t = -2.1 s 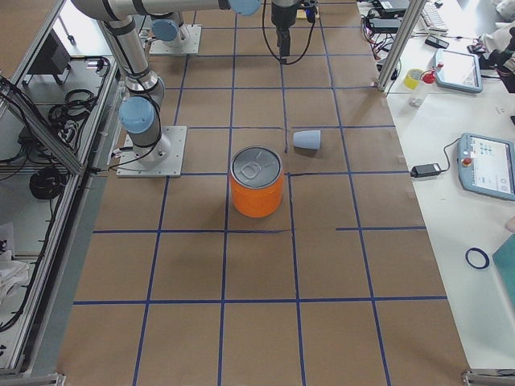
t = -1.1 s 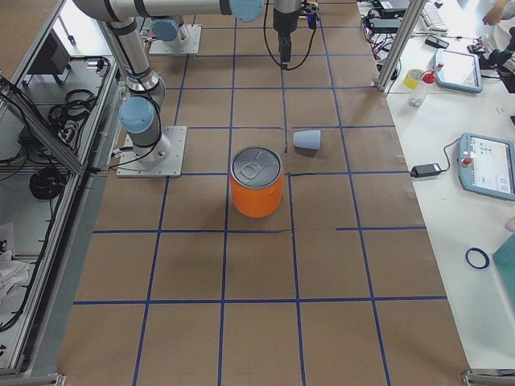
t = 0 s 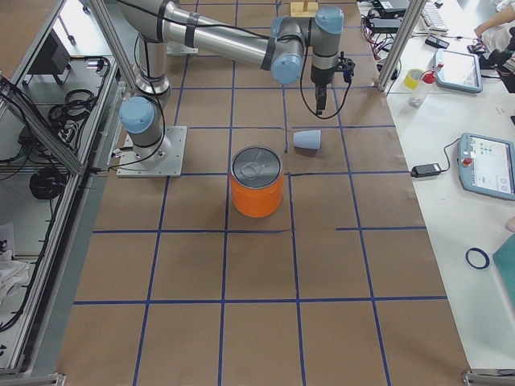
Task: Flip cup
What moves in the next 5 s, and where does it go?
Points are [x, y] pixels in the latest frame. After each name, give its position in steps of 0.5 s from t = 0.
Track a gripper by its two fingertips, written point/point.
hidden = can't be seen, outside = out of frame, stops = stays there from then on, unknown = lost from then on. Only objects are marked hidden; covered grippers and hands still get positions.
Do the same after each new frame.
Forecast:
light blue cup: [307, 140] [307, 140] [307, 140] [307, 140] [307, 140] [306, 137] [305, 125] [304, 114] [300, 99] [289, 78] [288, 76]
robot's right gripper: [317, 95]/[318, 112] [320, 117]/[321, 134] [320, 127]/[321, 143] [318, 130]/[318, 146] [314, 132]/[314, 148] [312, 134]/[312, 150] [311, 137]/[311, 148] [311, 132]/[311, 137] [304, 100]/[306, 104] [290, 77]/[294, 79] [286, 72]/[291, 72]

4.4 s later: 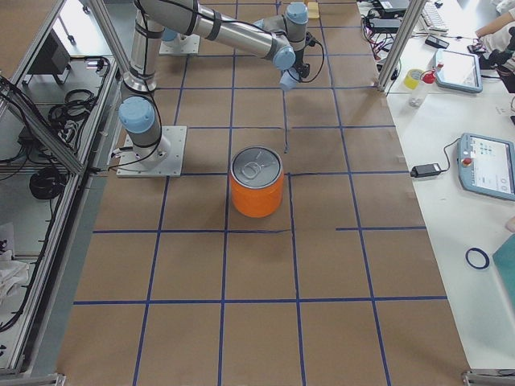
robot's left gripper: outside outside outside outside outside outside outside outside outside [282, 6]/[286, 13] [289, 35]/[294, 40]
robot's right gripper: [291, 79]/[295, 81] [287, 72]/[292, 73] [283, 73]/[288, 72] [281, 74]/[286, 73] [280, 75]/[287, 74] [276, 74]/[290, 73] [274, 74]/[292, 72] [275, 71]/[293, 70] [277, 59]/[296, 58] [288, 52]/[308, 55] [298, 51]/[315, 61]

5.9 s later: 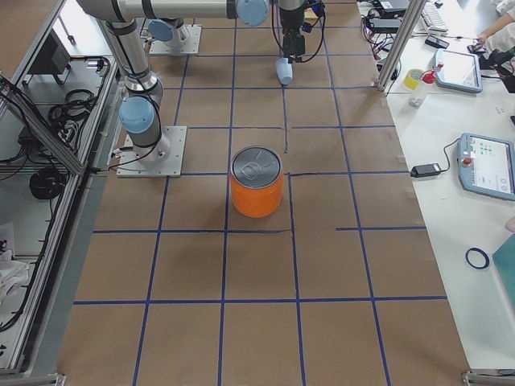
light blue cup: [284, 71] [289, 66] [293, 60] [301, 45] [306, 22] [308, 23] [309, 28] stops
robot's left gripper: [285, 61]/[290, 64] [288, 63]/[290, 65] [297, 55]/[297, 55] [304, 39]/[304, 39] [309, 19]/[309, 20] [310, 23]/[310, 23] [311, 28]/[311, 28] [310, 29]/[310, 30] [309, 19]/[309, 28] outside/[299, 4] outside
robot's right gripper: [290, 47]/[299, 61] [287, 46]/[292, 60] [289, 43]/[292, 58] [289, 43]/[292, 58] [286, 45]/[287, 60] stops

